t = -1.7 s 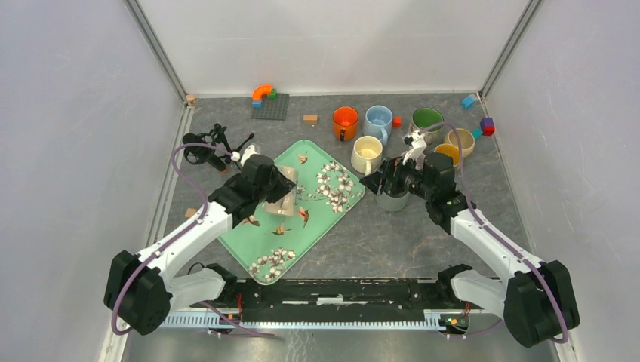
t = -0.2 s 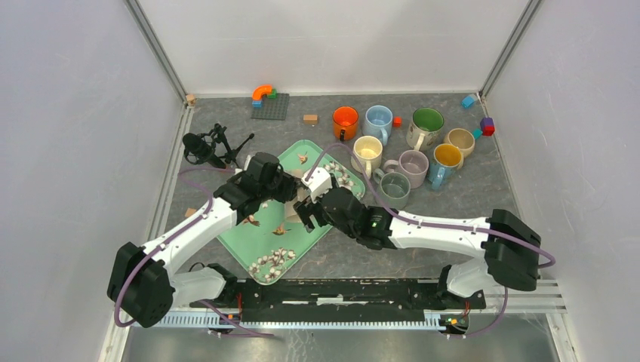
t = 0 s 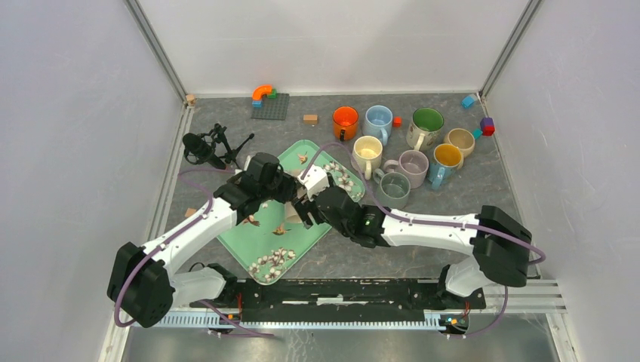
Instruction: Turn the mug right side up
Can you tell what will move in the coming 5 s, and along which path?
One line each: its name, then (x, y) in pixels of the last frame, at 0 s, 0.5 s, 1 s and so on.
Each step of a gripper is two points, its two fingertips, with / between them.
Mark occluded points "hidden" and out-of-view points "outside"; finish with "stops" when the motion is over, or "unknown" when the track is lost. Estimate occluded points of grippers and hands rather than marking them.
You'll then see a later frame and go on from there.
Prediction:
beige patterned mug: (296, 198) (296, 196) (297, 194) (307, 199) (319, 205) (323, 204) (326, 205) (328, 205) stops
robot's left gripper: (304, 185)/(305, 182) (304, 184)/(305, 181) (302, 183)/(303, 180) (299, 184)/(303, 177) (292, 184)/(302, 173) (296, 181)/(310, 174) (285, 179)/(302, 183) (304, 184)/(313, 202) (315, 181)/(322, 200) (307, 191)/(315, 211) (317, 191)/(322, 212)
robot's right gripper: (298, 207)/(318, 191) (297, 202)/(306, 196) (304, 200)/(309, 197) (312, 197)/(317, 194) (315, 199)/(319, 195) (316, 200)/(319, 195) (321, 200)/(323, 195) (323, 203)/(324, 198) (330, 202)/(332, 197) stops

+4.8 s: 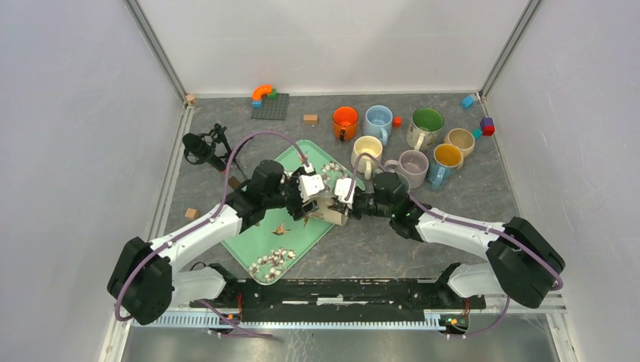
beige patterned mug: (330, 209) (331, 208) (332, 207) (332, 205) (332, 200) (332, 194) (335, 195) (336, 196) (335, 199) stops
robot's left gripper: (312, 187)/(319, 208) (321, 194)/(325, 212) (326, 199)/(328, 208) (329, 198)/(330, 204) (327, 191)/(330, 196) (330, 179)/(333, 183) (336, 176)/(340, 180) (336, 177)/(340, 181) (336, 180)/(340, 184) stops
robot's right gripper: (328, 206)/(329, 200) (328, 206)/(329, 200) (328, 205)/(329, 200) (328, 205)/(332, 185) (332, 189)/(346, 166) (337, 180)/(359, 166) (332, 173)/(346, 171) (332, 184)/(344, 187) (333, 182)/(341, 188) (336, 175)/(339, 184) (334, 175)/(335, 185)

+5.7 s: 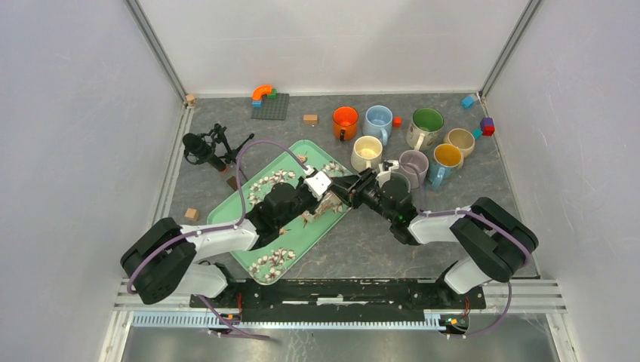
beige patterned mug: (327, 200) (324, 195) (333, 192) (337, 183) (340, 179) stops
robot's left gripper: (328, 184)/(332, 188) (324, 181)/(328, 185) (322, 183)/(337, 197) (305, 176)/(328, 185) (296, 176)/(318, 177) (299, 185)/(320, 186) (303, 189)/(323, 190) (312, 188)/(327, 189) (319, 186)/(331, 189) (320, 188)/(331, 193) (328, 190)/(332, 192)
robot's right gripper: (327, 179)/(328, 184) (323, 180)/(323, 180) (322, 179)/(322, 179) (323, 181)/(323, 181) (324, 193)/(324, 193) (325, 195)/(325, 195) (321, 192)/(321, 192) (322, 194)/(322, 194) stops

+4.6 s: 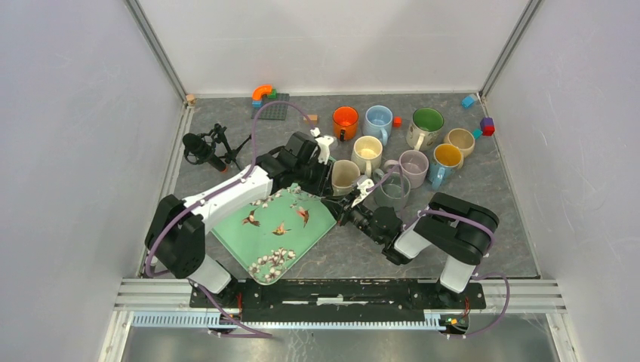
beige patterned mug: (344, 178) (343, 178) (343, 178) (343, 179) (344, 180) (345, 181) (344, 180) (346, 181) (353, 184) (369, 200) (376, 219)
robot's left gripper: (325, 190)/(332, 193) (328, 190)/(332, 192) (327, 189)/(331, 191) (328, 190)/(332, 192) (324, 189)/(334, 194) (325, 191)/(335, 197) (330, 192)/(334, 195) (330, 195)/(334, 198) (337, 195)/(341, 198) (352, 213)/(355, 217) (358, 228)/(361, 232)
robot's right gripper: (322, 198)/(322, 198) (319, 202)/(326, 196) (325, 201)/(341, 186) (346, 186)/(370, 176) (369, 175)/(398, 172) (374, 169)/(404, 165) (378, 168)/(407, 163) (386, 160)/(417, 155) (394, 154)/(425, 150) (409, 146)/(442, 143) (411, 145)/(445, 143)

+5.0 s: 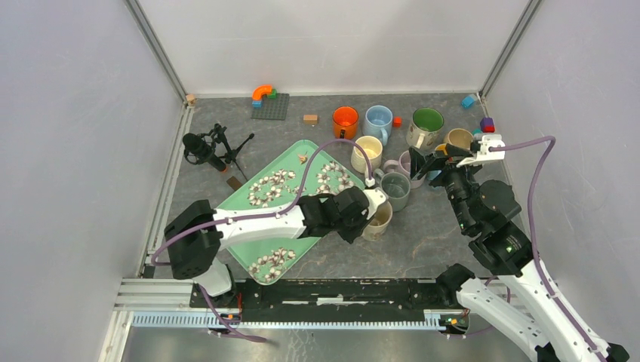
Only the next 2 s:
robot's left gripper: (357, 228)/(361, 232) (359, 226)/(365, 232) (356, 205)/(376, 227) (317, 176)/(343, 188) (292, 166)/(321, 172)
robot's right gripper: (411, 145)/(445, 143) (409, 146)/(443, 143) (408, 146)/(441, 143) (390, 151)/(421, 145) (373, 155)/(402, 147)

